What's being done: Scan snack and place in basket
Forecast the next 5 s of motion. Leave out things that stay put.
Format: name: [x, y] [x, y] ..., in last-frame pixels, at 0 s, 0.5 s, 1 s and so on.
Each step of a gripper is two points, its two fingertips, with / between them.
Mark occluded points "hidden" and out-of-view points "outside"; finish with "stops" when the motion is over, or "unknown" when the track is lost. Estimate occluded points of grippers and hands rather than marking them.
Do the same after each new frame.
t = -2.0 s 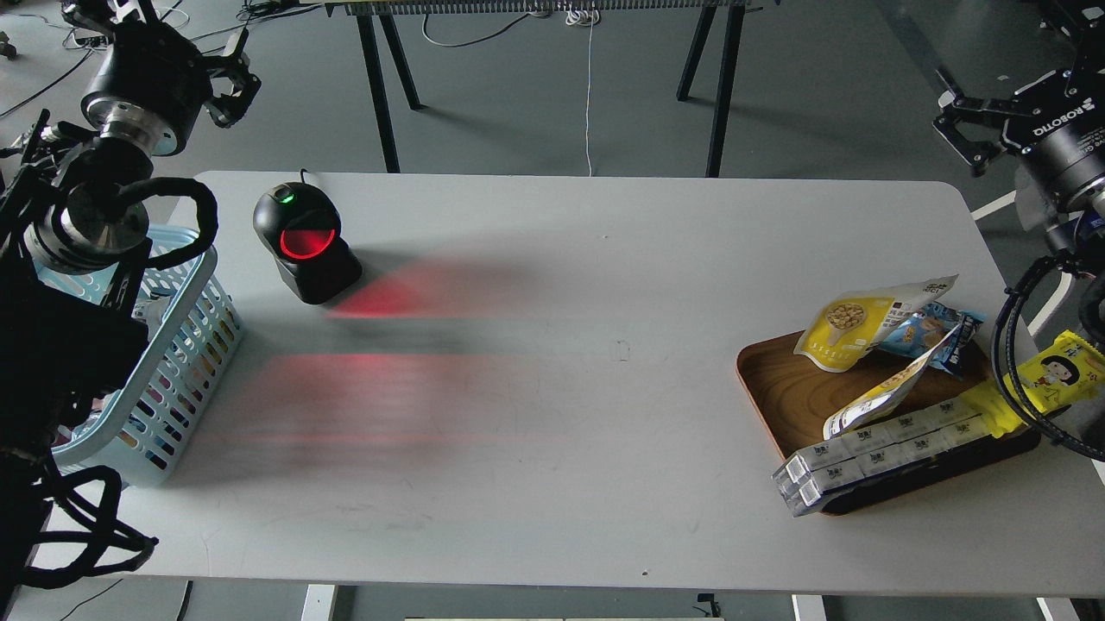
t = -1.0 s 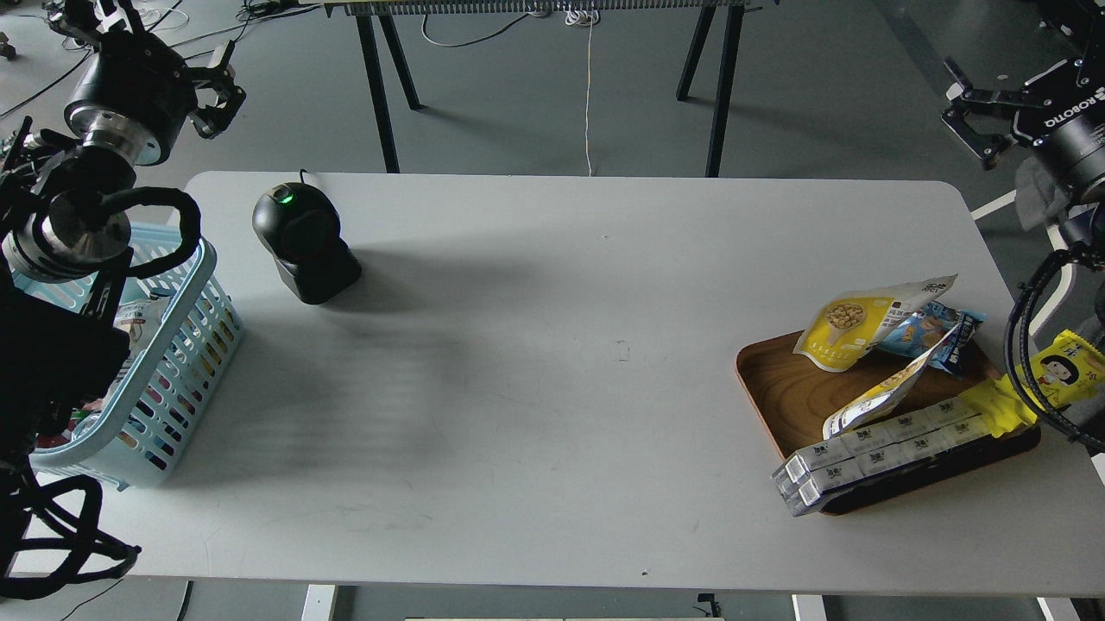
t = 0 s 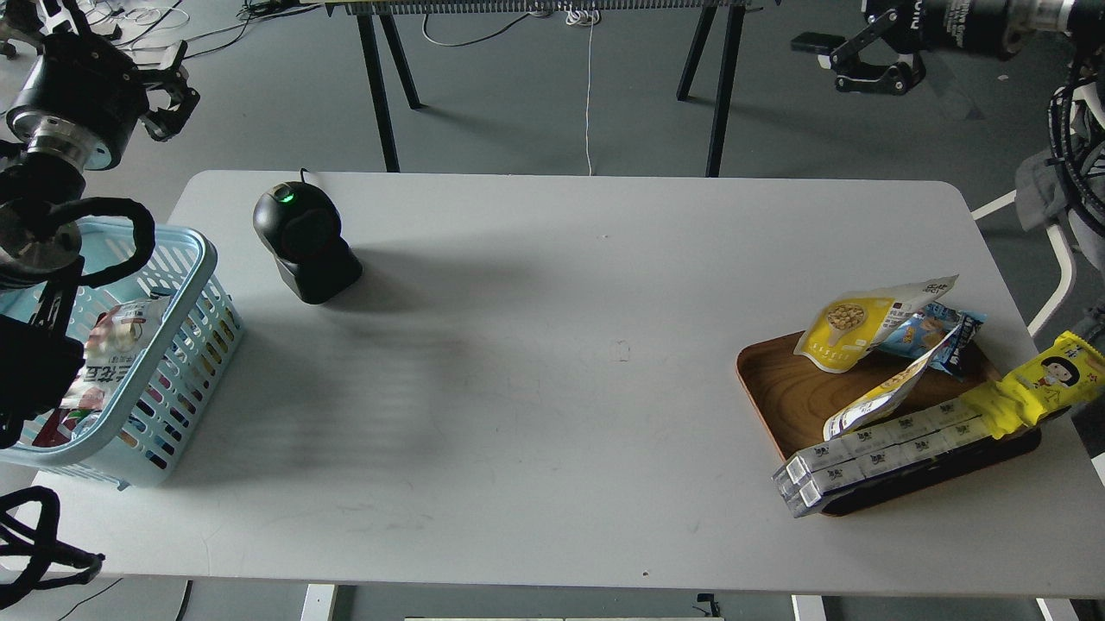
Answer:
yellow and white snack pouch: [867, 321] [867, 321] [867, 321] [867, 321] [864, 317] [848, 299] [728, 222] [597, 269] [576, 282] [556, 296] [549, 300]
robot's left gripper: outside/[192, 59] outside/[194, 68] [110, 1]/[196, 72] [122, 2]/[207, 73] [121, 3]/[206, 73] [121, 9]/[206, 78] [121, 8]/[206, 78] [120, 3]/[206, 73] stops
robot's right gripper: outside/[837, 22] [818, 161]/[870, 240] [898, 209]/[924, 291] [879, 231]/[897, 301] [895, 293]/[895, 293] [889, 273]/[889, 273] [777, 169]/[777, 169] [638, 205]/[638, 205] [558, 283]/[558, 283] [569, 234]/[588, 281] [530, 174]/[564, 253]

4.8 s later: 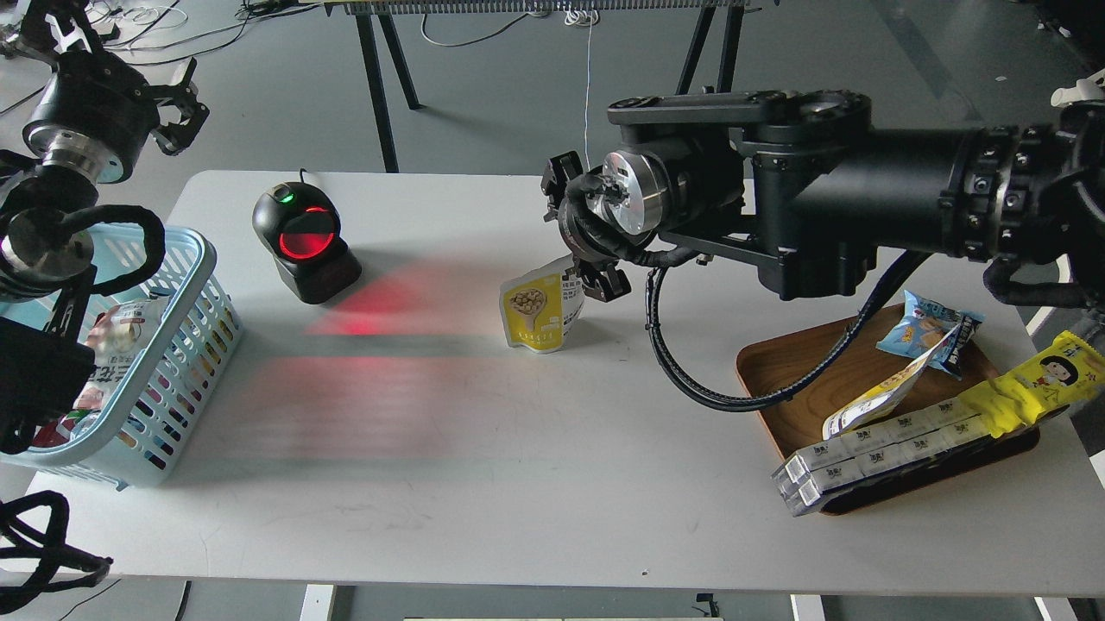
yellow and white snack pouch: [549, 300] [549, 300] [549, 300] [549, 300] [549, 300] [549, 300] [549, 300] [556, 303] [570, 307] [534, 213] [486, 187]
robot's left gripper: [117, 5]/[203, 76] outside/[167, 49] outside/[140, 15] [313, 123]/[238, 106] [533, 194]/[462, 142] [588, 231]/[521, 182] [567, 274]/[507, 236] [564, 282]/[558, 278] [569, 286]/[569, 286] [520, 170]/[520, 170] [436, 135]/[436, 135]
robot's right gripper: [557, 206]/[587, 281] [597, 17]/[608, 118] [922, 2]/[853, 85] [982, 93]/[901, 156] [978, 90]/[898, 154] [978, 92]/[898, 156] [982, 95]/[902, 159] [976, 103]/[898, 166] stops

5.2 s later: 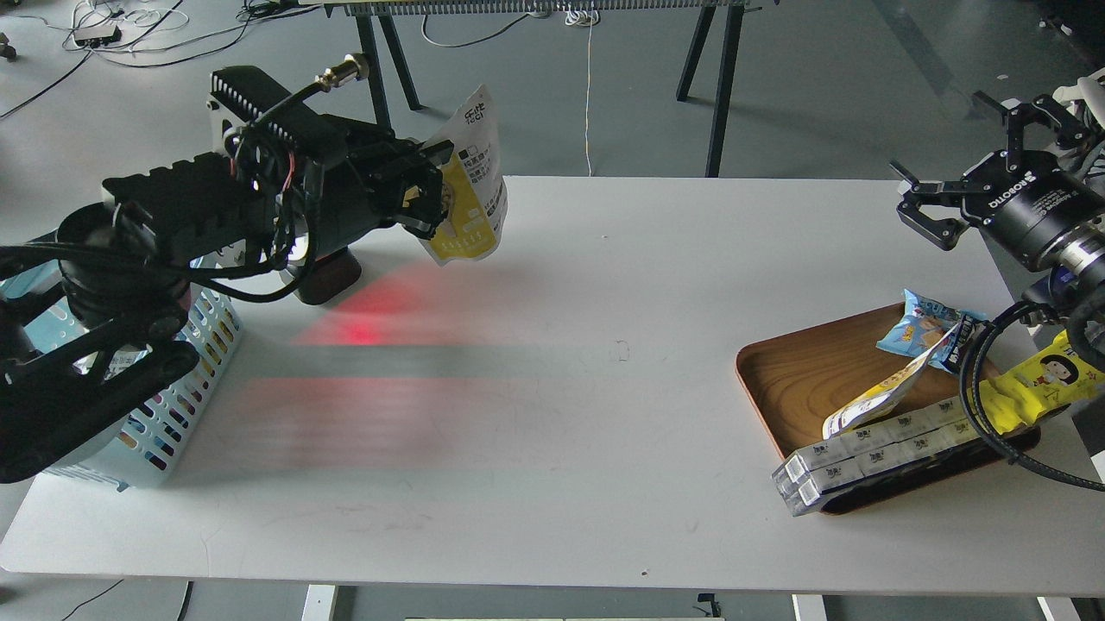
yellow and white snack pouch: [461, 183] [436, 210] [409, 243] [380, 256] [375, 225] [316, 65] [169, 61] [44, 237] [5, 324] [22, 313] [40, 330]
robot's left gripper: [432, 141]/[432, 141] [430, 195]/[430, 195] [393, 207]/[393, 207] [364, 220]/[364, 220] [355, 210]/[355, 210] [295, 14]/[295, 14] outside outside outside outside outside

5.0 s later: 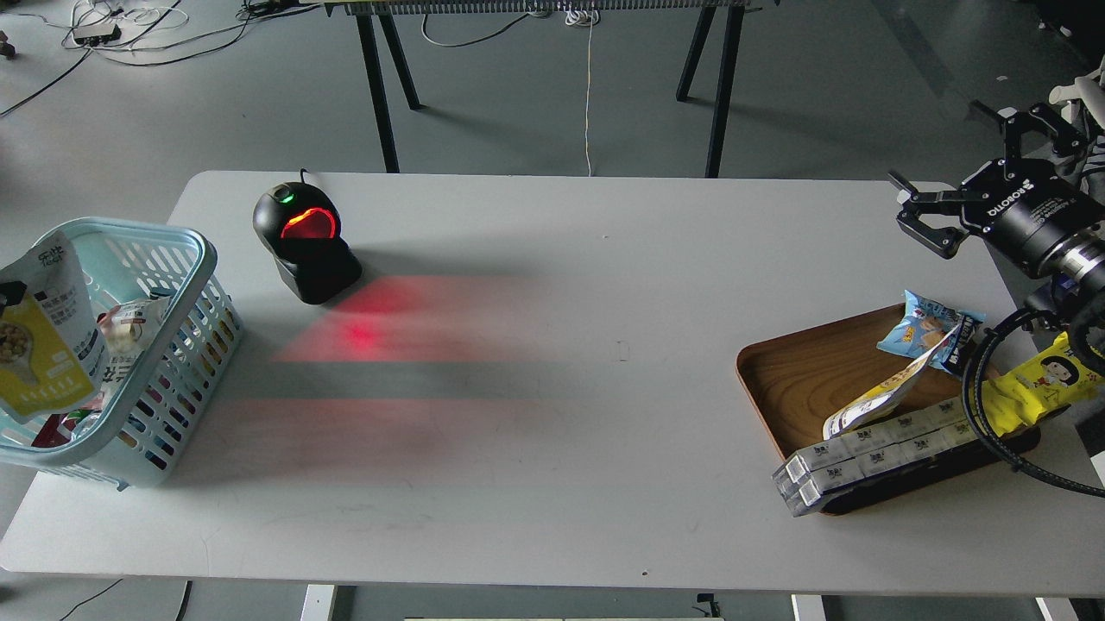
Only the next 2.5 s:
yellow and white snack pouch: [41, 331] [43, 360] [38, 379] stops
robot's left gripper: outside [27, 314]/outside outside outside outside/[234, 4] outside/[243, 19]
robot's right gripper: [971, 110]/[894, 174] [971, 113]/[895, 176] [973, 111]/[896, 175] [971, 73]/[891, 140] [928, 59]/[853, 130] [917, 66]/[848, 138]

